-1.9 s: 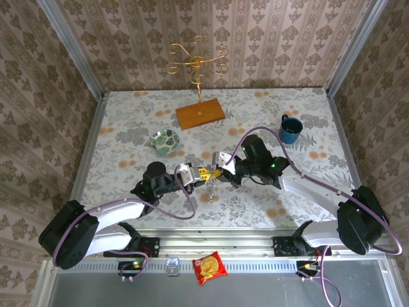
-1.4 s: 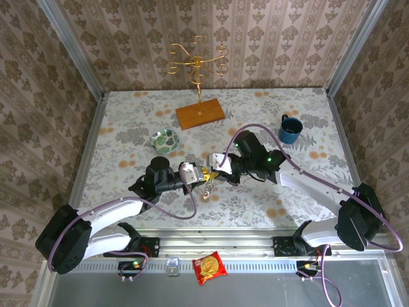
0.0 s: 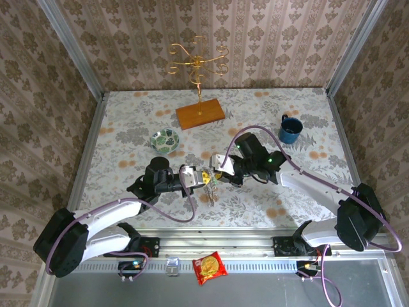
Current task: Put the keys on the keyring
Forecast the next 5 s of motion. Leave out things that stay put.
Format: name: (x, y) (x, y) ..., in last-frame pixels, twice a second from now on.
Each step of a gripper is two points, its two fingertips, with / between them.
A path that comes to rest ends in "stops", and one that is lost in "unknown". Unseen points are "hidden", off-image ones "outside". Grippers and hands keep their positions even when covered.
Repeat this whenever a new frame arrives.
metal keyring disc: (211, 187) (210, 186) (211, 185) (211, 184) (211, 182) (211, 181) (210, 178) (210, 176) (210, 176) (212, 180) (220, 182)
blue key: (212, 174) (211, 172) (210, 170) (210, 169) (210, 168) (211, 166) (210, 163) (210, 163) (208, 165) (209, 171) (213, 175)
robot's left gripper: (210, 178)/(210, 178) (211, 178)/(211, 178) (210, 175)/(210, 175) (212, 173)/(212, 173) (212, 172)/(212, 172) (212, 170)/(212, 170) (210, 165)/(210, 166) (210, 164)/(210, 165) (207, 165)/(207, 165) (206, 169)/(206, 170) (199, 160)/(204, 172)
robot's right gripper: (216, 176)/(216, 176) (215, 176)/(215, 175) (215, 180)/(216, 174) (213, 176)/(213, 174) (212, 178)/(213, 173) (211, 178)/(213, 172) (212, 178)/(213, 171) (210, 170)/(212, 164) (212, 167)/(212, 167) (213, 167)/(213, 167) (218, 169)/(218, 169)

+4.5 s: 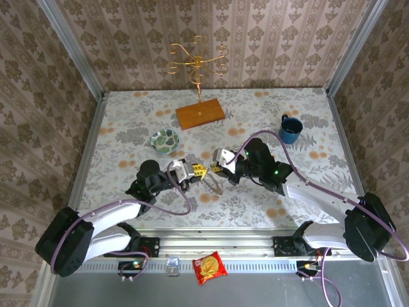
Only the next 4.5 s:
metal keyring disc: (212, 180) (220, 182) (192, 190) (197, 191) (201, 193) stops
blue key: (209, 171) (213, 175) (190, 178) (193, 177) (195, 176) stops
robot's left gripper: (206, 169)/(206, 170) (198, 160)/(204, 172) (132, 141)/(154, 145) (123, 151)/(143, 148) (127, 151)/(147, 148) (125, 149)/(150, 147) (117, 148)/(140, 146) (120, 148)/(143, 147) (122, 147)/(144, 146) (122, 145)/(145, 145)
robot's right gripper: (213, 167)/(213, 167) (218, 169)/(218, 169) (194, 179)/(194, 178) (202, 175)/(202, 174) (223, 181)/(223, 180) (235, 171)/(239, 161) (264, 152)/(286, 146) (271, 145)/(293, 143) stops

